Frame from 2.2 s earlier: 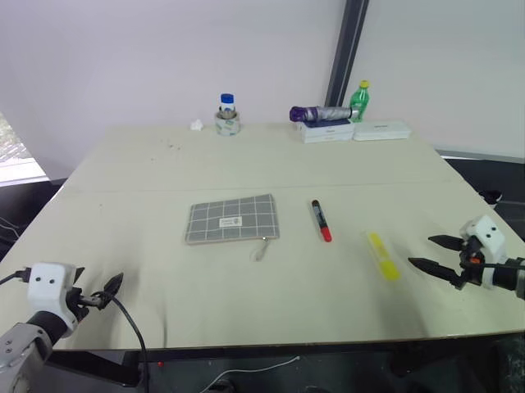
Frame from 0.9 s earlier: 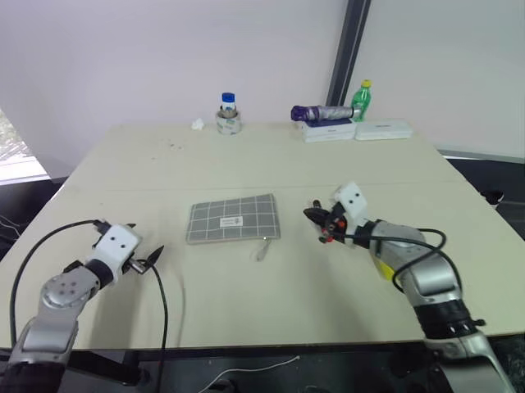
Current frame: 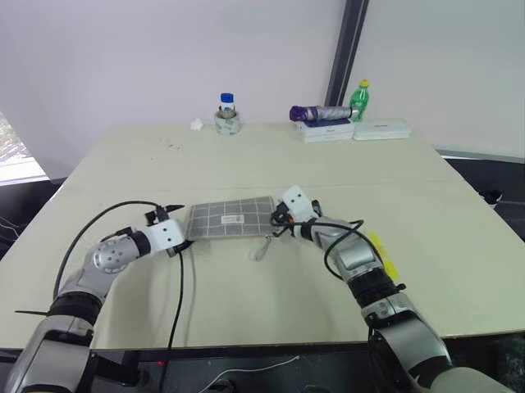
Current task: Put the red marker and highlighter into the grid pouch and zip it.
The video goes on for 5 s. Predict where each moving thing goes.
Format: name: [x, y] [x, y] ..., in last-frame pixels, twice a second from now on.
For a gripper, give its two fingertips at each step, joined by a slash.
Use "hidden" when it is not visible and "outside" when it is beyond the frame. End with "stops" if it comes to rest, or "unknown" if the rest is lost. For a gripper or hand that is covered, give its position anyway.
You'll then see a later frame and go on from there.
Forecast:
gray grid zipper pouch: [233, 219] [233, 218] [237, 220] [245, 227] [246, 230] [246, 230] [244, 230] [242, 230] [242, 222] [247, 206] [258, 200]
left gripper: [185, 205]/[195, 240] [200, 216]/[208, 240] [211, 234]/[213, 242] [212, 243]/[219, 255] [176, 234]/[188, 259] [197, 224]/[203, 258] [206, 222]/[208, 259] [214, 229]/[213, 255] [216, 234]/[215, 239] [220, 219]/[222, 222] [233, 216]/[234, 219]
right gripper: [272, 218]/[273, 214] [270, 217]/[272, 214] [275, 213]/[277, 210] [284, 208]/[285, 205] [284, 210]/[285, 206] [288, 217]/[290, 214] [286, 222]/[288, 219] [284, 224]/[286, 221] [292, 207]/[294, 204] [302, 189]/[311, 182] [288, 200]/[307, 188]

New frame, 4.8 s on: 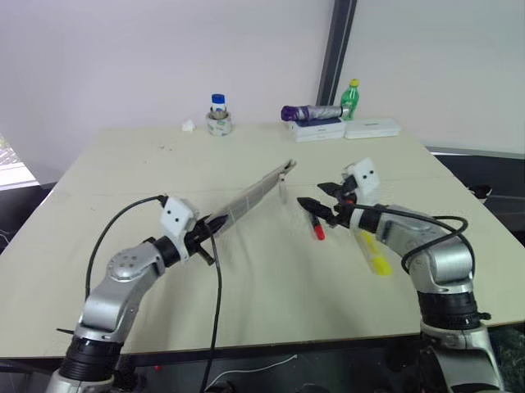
gray grid zipper pouch: [250, 198] [261, 199] [267, 197] [272, 195] [238, 193] [242, 203] [244, 201] [257, 203] [271, 214] stops
red and black marker: [315, 219] [315, 219] [315, 219] [315, 219] [315, 219] [315, 219] [314, 211] [319, 194] [314, 204] [316, 214] [318, 217]
left gripper: [227, 214]/[228, 217] [237, 216]/[238, 219] [243, 216]/[245, 219] [250, 216]/[251, 219] [215, 210]/[217, 213] [213, 216]/[215, 219] [214, 216]/[216, 219] [226, 220]/[228, 223] [235, 226]/[236, 229] stops
right gripper: [296, 199]/[317, 185] [277, 205]/[292, 196] [259, 214]/[267, 208] [240, 223]/[242, 220] [283, 218]/[298, 199] [308, 232]/[317, 215] [316, 218]/[320, 210] [325, 203]/[330, 195] [322, 211]/[326, 202] [325, 222]/[329, 212] [328, 226]/[332, 215]

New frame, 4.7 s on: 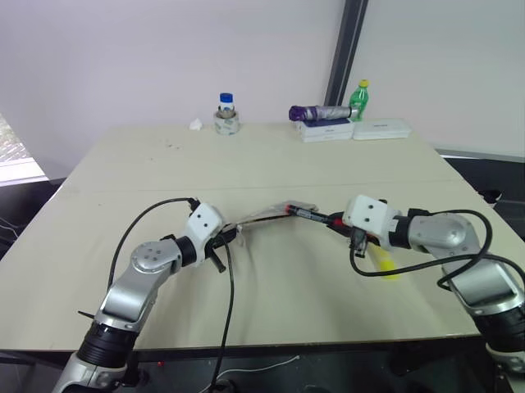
gray grid zipper pouch: [272, 214] [272, 214] [274, 216] [279, 220] [289, 219] [299, 213] [304, 213] [304, 209] [305, 208] [307, 209] [309, 215]
red and black marker: [317, 216] [320, 218] [321, 221] [312, 228] [297, 224] [301, 214] [308, 214] [311, 208] [314, 207] [315, 210] [315, 215]
yellow highlighter: [381, 255] [381, 255] [381, 255] [381, 255] [381, 255] [381, 255] [382, 254] [370, 235] [361, 228] [355, 227] [352, 229]
left gripper: [236, 227]/[238, 230] [237, 227]/[238, 231] [238, 228]/[240, 232] [245, 233]/[246, 236] [255, 235]/[257, 238] [262, 229]/[264, 232] [269, 228]/[271, 231] stops
right gripper: [326, 224]/[330, 214] [329, 226]/[333, 216] [331, 229]/[335, 219] [319, 232]/[322, 224] [305, 231]/[310, 209] [345, 254]/[362, 226] [375, 265]/[392, 250] [369, 245]/[379, 232] [360, 239]/[369, 226] [355, 239]/[364, 226] [354, 241]/[363, 228]

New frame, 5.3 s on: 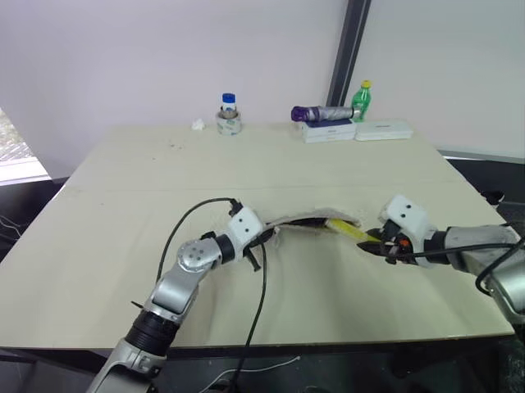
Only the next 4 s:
gray grid zipper pouch: [312, 222] [315, 232] [318, 220] [317, 208] [316, 195] [313, 193] [296, 206] [288, 212] [286, 219]
red and black marker: [316, 222] [319, 234] [316, 216] hidden hidden hidden hidden hidden hidden
yellow highlighter: [354, 233] [338, 243] [330, 219] hidden hidden hidden hidden hidden hidden
left gripper: [273, 228]/[275, 231] [281, 242]/[283, 246] [278, 225]/[280, 228] [282, 216]/[284, 219] [286, 207]/[287, 210] [283, 205]/[285, 208] [263, 213]/[264, 216] [251, 217]/[255, 221] [244, 220]/[253, 225]
right gripper: [357, 245]/[366, 232] [332, 251]/[339, 234] [336, 233]/[352, 198] [317, 223]/[328, 201] [299, 214]/[304, 204] [307, 203]/[308, 201] [354, 192]/[356, 190] [343, 209]/[352, 200] [336, 223]/[355, 205]

